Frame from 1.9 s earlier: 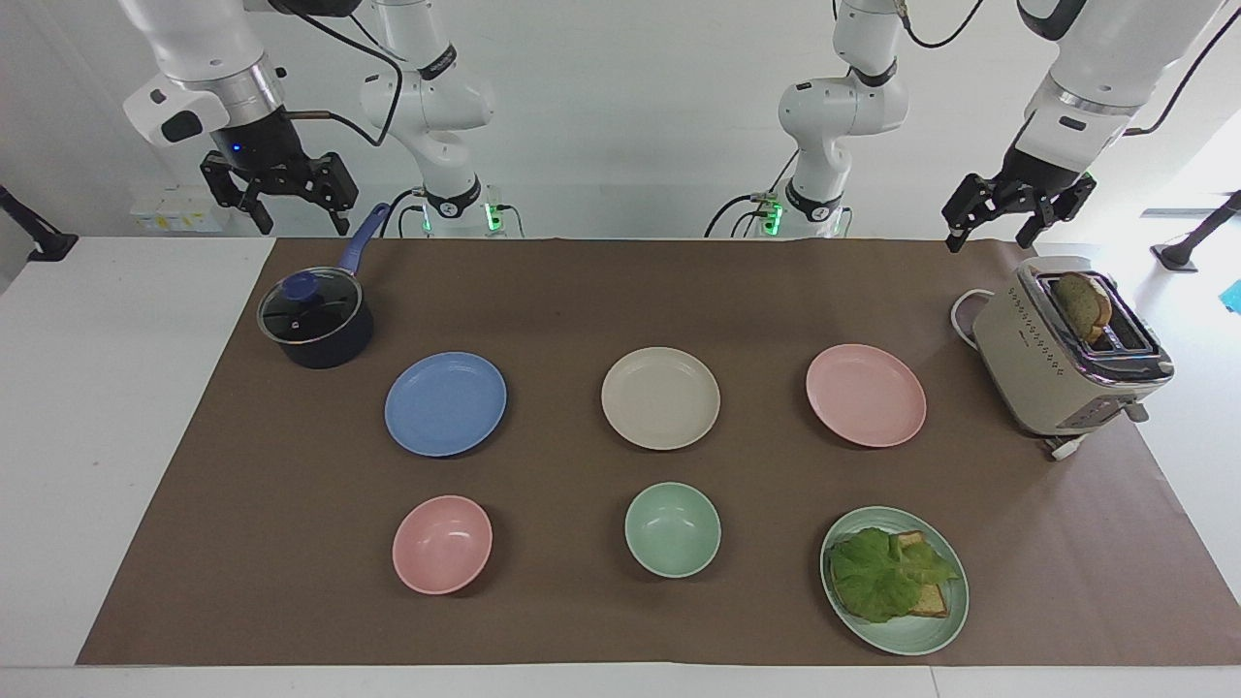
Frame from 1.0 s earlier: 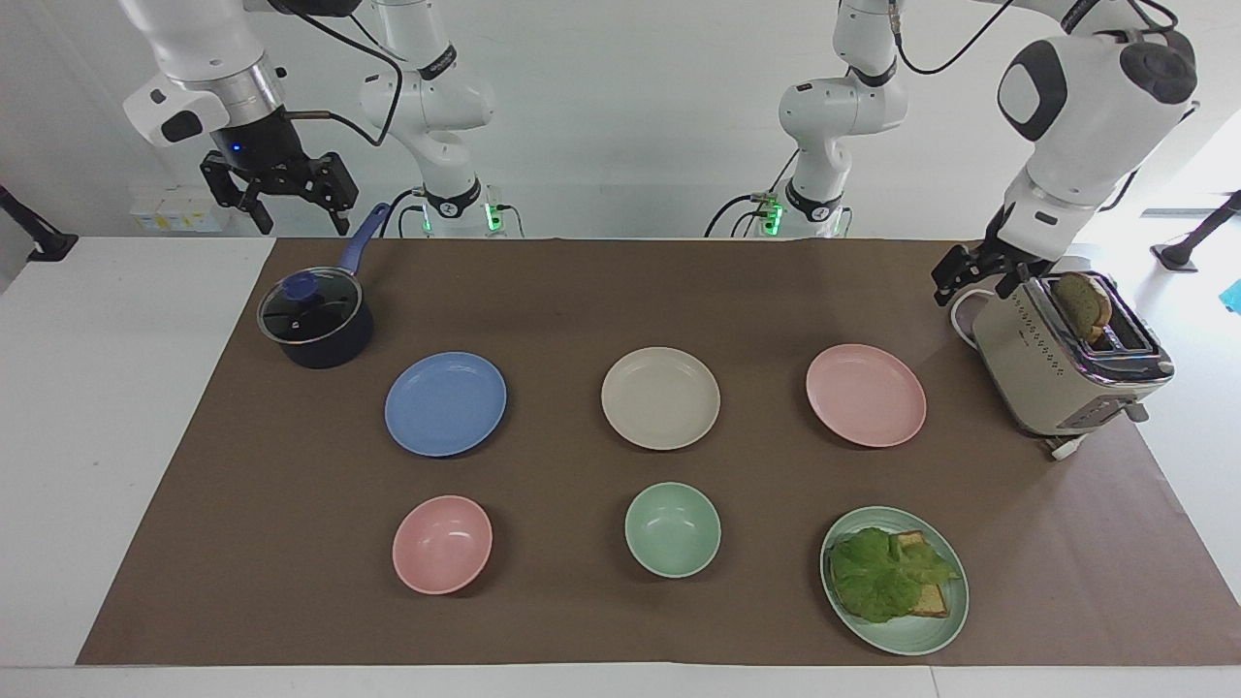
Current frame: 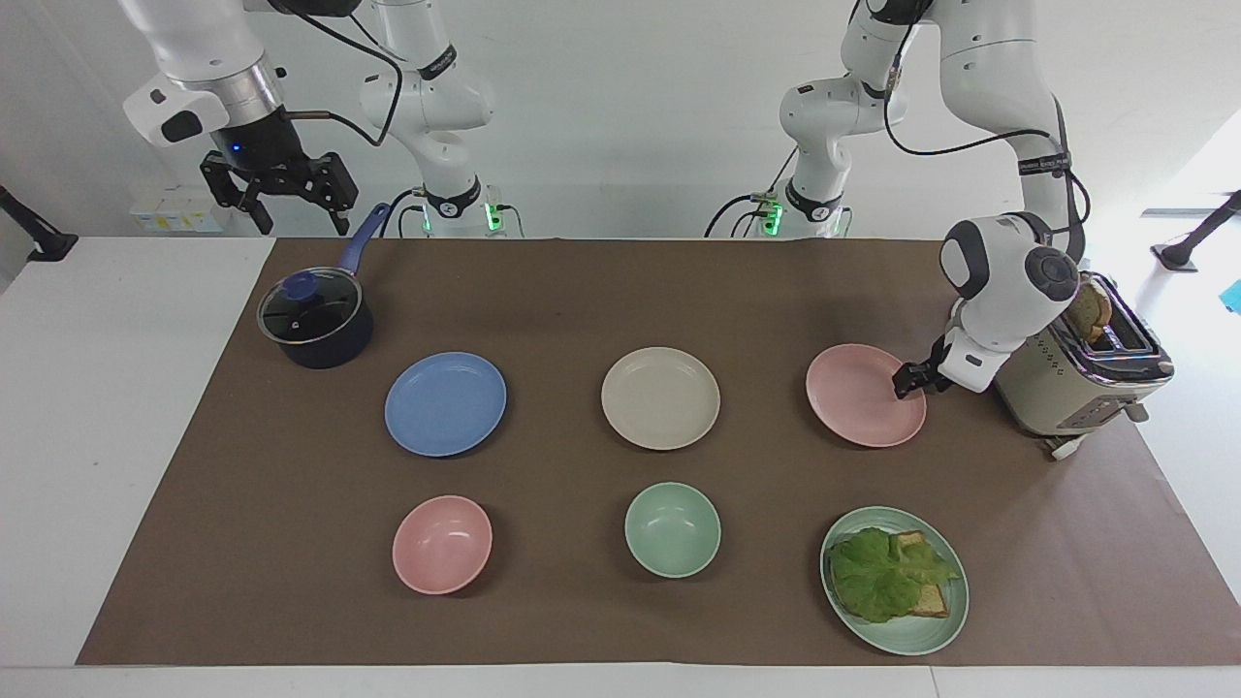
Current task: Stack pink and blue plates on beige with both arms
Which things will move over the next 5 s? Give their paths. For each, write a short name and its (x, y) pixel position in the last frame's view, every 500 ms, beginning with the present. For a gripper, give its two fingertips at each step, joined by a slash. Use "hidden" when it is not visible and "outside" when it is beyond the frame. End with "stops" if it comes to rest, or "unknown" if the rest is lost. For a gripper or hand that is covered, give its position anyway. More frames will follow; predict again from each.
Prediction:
pink plate: (865, 396) (873, 381) (857, 372) (735, 381) (678, 394) (666, 397) stops
robot's left gripper: (902, 394)/(941, 387) (920, 379)/(923, 379) (912, 352)/(914, 352) (788, 362)/(789, 361) (725, 376)/(727, 376) (718, 379)/(722, 379) (705, 382)/(742, 374) (828, 385)/(875, 372) (950, 342)/(1010, 337) (964, 318)/(1028, 314) (964, 318)/(1028, 314)
robot's right gripper: (269, 228)/(341, 230) (269, 228)/(341, 230) (269, 228)/(341, 230) (269, 228)/(341, 230) (264, 227)/(335, 229) (267, 242)/(337, 244) (319, 347)/(381, 345) (348, 385)/(403, 383) (362, 404)/(414, 400) (381, 407)/(403, 405) (379, 404)/(383, 403)

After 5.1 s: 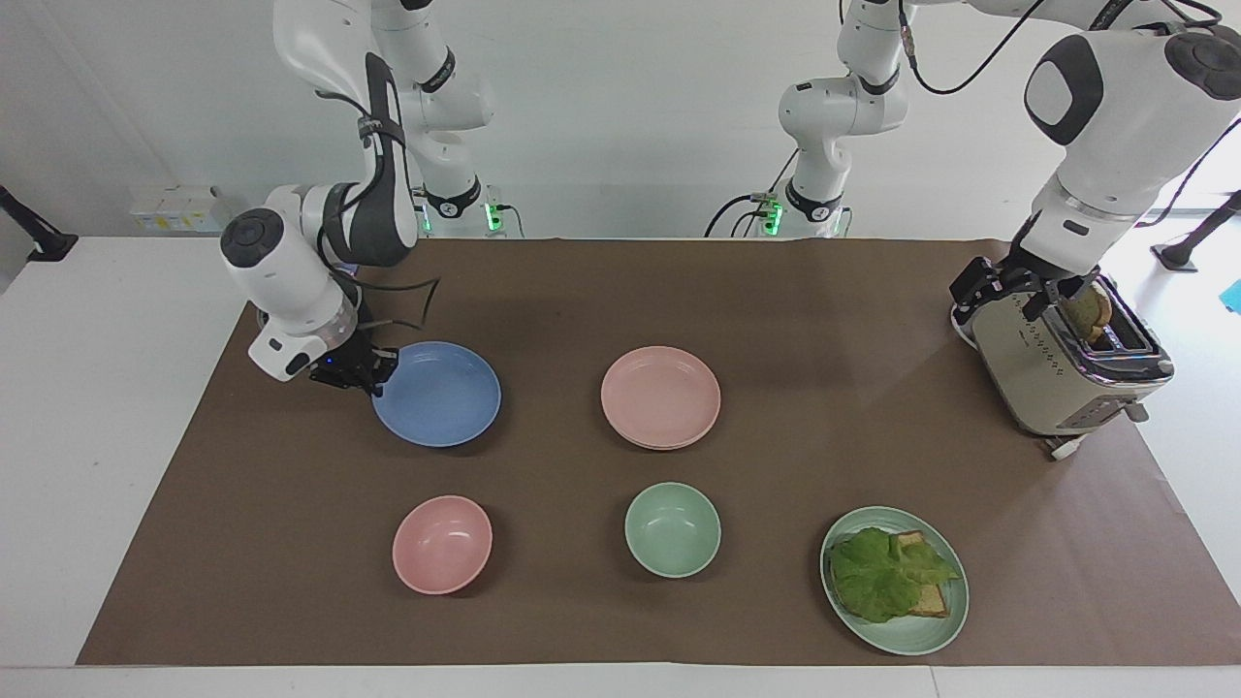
blue plate: (436, 394) (429, 339) (542, 332) (620, 346) (644, 362) (651, 374) (657, 384) stops
robot's right gripper: (374, 392)/(377, 392) (362, 336)/(365, 335) (473, 322)/(475, 322) (567, 337)/(570, 337) (582, 355)/(585, 355) (593, 371)/(596, 371) (603, 377)/(606, 377) (585, 383)/(614, 380) (526, 398)/(583, 391) (435, 369)/(497, 368) (350, 304)/(416, 310)

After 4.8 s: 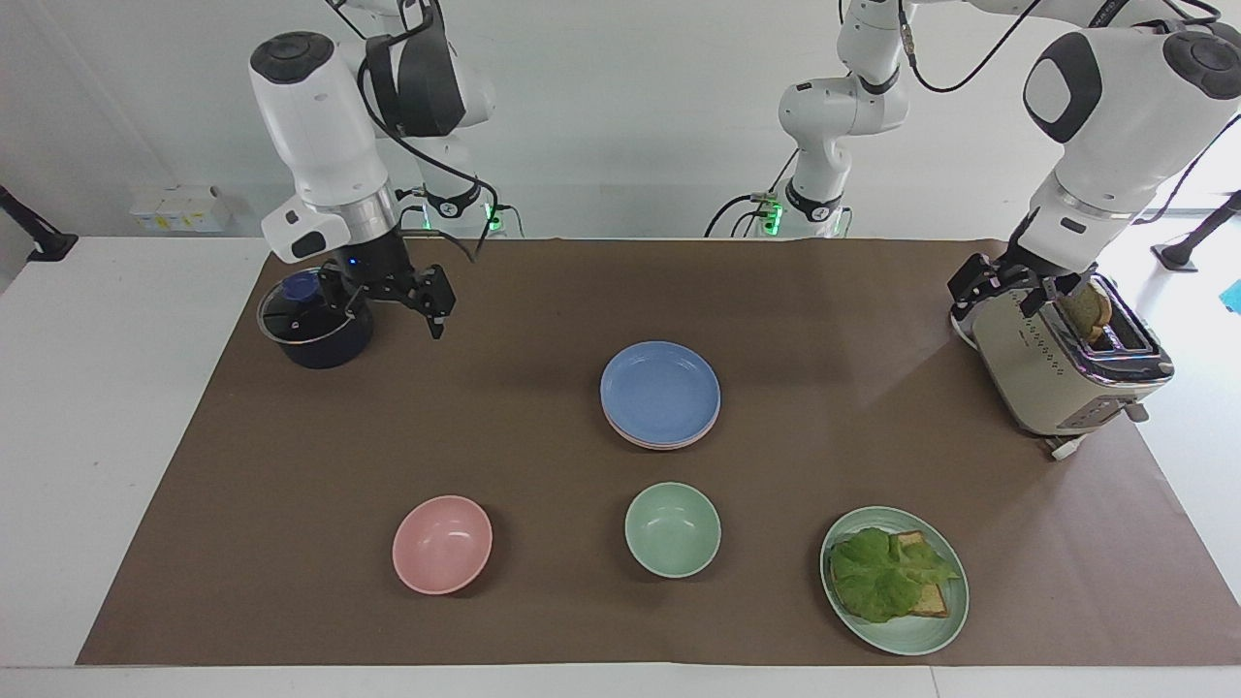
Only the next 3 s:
robot's right gripper: (372, 330)/(436, 334) (306, 256)/(376, 260) (278, 236)/(348, 240) (264, 224)/(337, 226) (270, 218)/(343, 220) stops

